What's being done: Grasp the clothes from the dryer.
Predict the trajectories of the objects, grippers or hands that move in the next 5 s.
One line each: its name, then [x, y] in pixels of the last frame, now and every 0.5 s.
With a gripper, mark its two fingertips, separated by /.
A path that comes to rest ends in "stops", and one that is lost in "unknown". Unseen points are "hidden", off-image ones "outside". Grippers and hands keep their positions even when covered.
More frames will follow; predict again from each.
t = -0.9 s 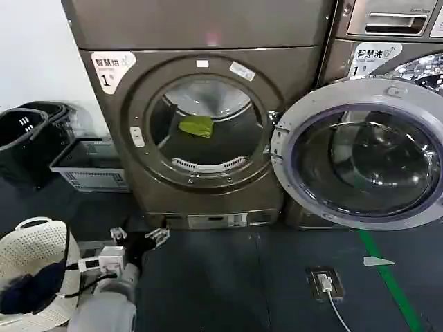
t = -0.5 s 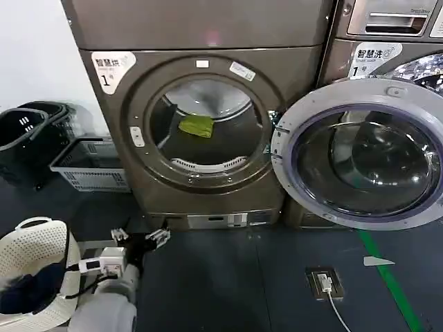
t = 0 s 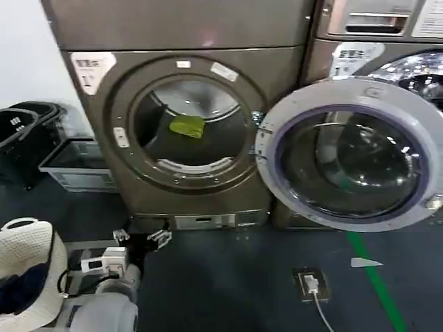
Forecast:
green cloth: [187, 126] [179, 127] [171, 127] [171, 131] [170, 137] [167, 143] [166, 151] [165, 158] [164, 165] hidden hidden

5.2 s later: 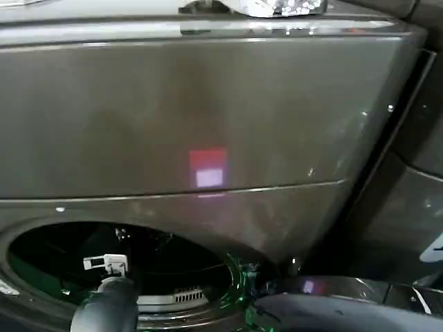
black two-finger gripper: [132, 216]/[169, 217] [132, 204]/[167, 206] [132, 191]/[164, 192] [132, 177]/[161, 179] [128, 168]/[157, 170] [124, 163]/[152, 164] [129, 162]/[145, 163] [132, 163]/[141, 163] [133, 164]/[139, 165] [140, 173]/[146, 174] [147, 185]/[152, 186]

